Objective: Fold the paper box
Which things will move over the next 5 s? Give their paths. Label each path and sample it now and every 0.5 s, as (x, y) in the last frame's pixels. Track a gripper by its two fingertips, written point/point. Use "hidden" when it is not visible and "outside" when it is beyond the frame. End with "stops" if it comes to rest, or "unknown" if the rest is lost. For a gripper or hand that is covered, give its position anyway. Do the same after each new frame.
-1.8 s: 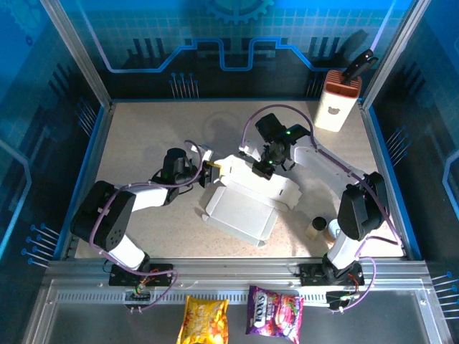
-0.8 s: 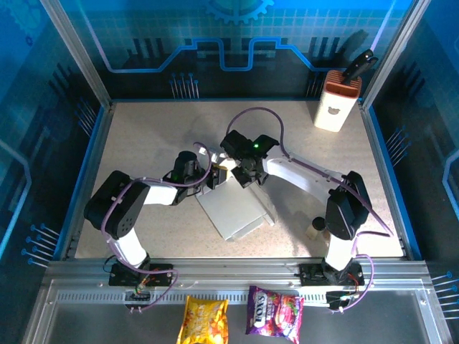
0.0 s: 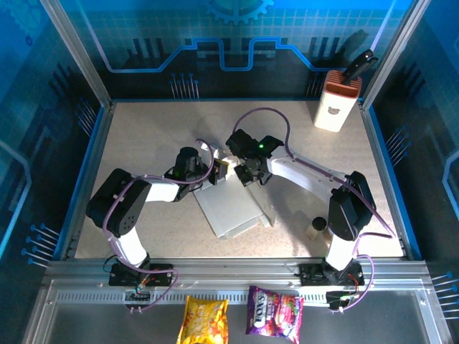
robot's left gripper: (229, 165)/(229, 165) (229, 166)/(229, 166) (228, 167)/(229, 167) (225, 167)/(229, 170) (217, 153)/(225, 159) (227, 152)/(228, 154) (226, 155)/(227, 156) (227, 160)/(228, 160) (226, 165)/(226, 166) (225, 166)/(227, 168) (218, 149)/(228, 157)

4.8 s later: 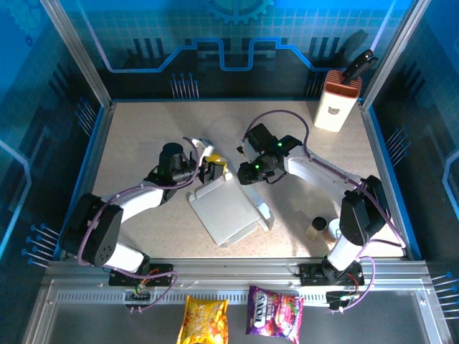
robot's left gripper: (220, 157)/(227, 164) (220, 139)/(231, 145) (222, 156)/(231, 158) (223, 156)/(231, 158) (224, 154)/(234, 155) (225, 157)/(232, 158) (225, 163)/(231, 164) (226, 161)/(234, 161) (228, 161)/(234, 160) stops
robot's right gripper: (242, 181)/(247, 179) (241, 181)/(246, 180) (243, 179)/(247, 178) (244, 179)/(248, 178) (245, 177)/(250, 176) (246, 177)/(250, 176) (243, 179)/(247, 178) (242, 179)/(245, 179) (242, 180)/(246, 179) (240, 174)/(246, 174) (240, 170)/(244, 171)

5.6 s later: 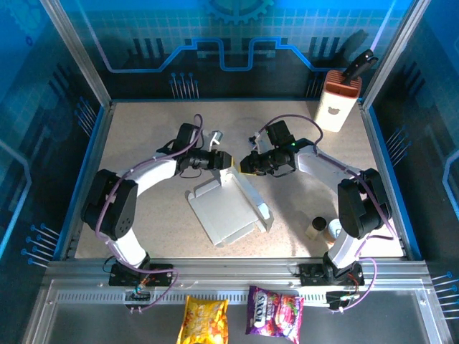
white paper box: (230, 203) (230, 203) (230, 203) (230, 203) (228, 203) (227, 203) (225, 202) (221, 200) (222, 200) (231, 204) (236, 205)
robot's left gripper: (227, 163)/(234, 163) (207, 154)/(215, 155) (207, 166)/(215, 167) (217, 171)/(224, 174) (222, 170)/(227, 174) (224, 170)/(226, 172) (223, 167)/(227, 172) (226, 167)/(229, 171) (226, 166)/(231, 172) (222, 175)/(223, 176) (221, 179)/(226, 183)

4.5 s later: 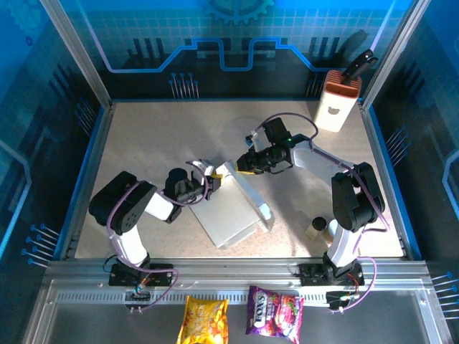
robot's left gripper: (222, 175)/(223, 176) (221, 179)/(226, 183) (214, 169)/(222, 178) (201, 167)/(211, 174) (212, 173)/(221, 181) (220, 173)/(227, 181) (222, 175)/(226, 179) (219, 171)/(226, 179) (223, 174)/(227, 179) (223, 177)/(224, 178) (223, 181)/(223, 181)

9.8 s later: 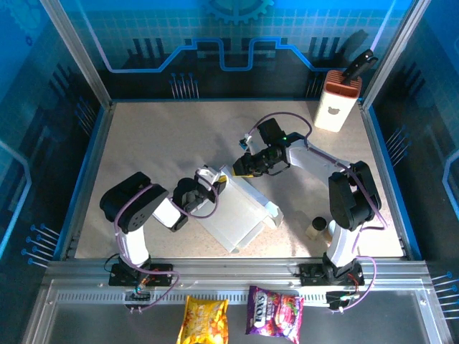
white paper box: (235, 208) (235, 208) (235, 208) (235, 207) (235, 194) (231, 182) stops
robot's left gripper: (221, 173)/(226, 177) (221, 169)/(226, 172) (223, 169)/(226, 172) (224, 170)/(224, 171) (212, 162)/(213, 162) (201, 156)/(201, 156) (190, 160)/(201, 160) (183, 155)/(199, 154) (184, 142)/(195, 140) (193, 151)/(200, 149) (196, 153)/(200, 152)
robot's right gripper: (233, 175)/(238, 176) (233, 176)/(238, 177) (233, 176)/(238, 177) (232, 176)/(238, 177) (237, 168)/(249, 169) (251, 160)/(264, 162) (251, 161)/(264, 164) (251, 156)/(264, 159) (244, 149)/(254, 152) (240, 147)/(250, 150) (240, 147)/(250, 150)

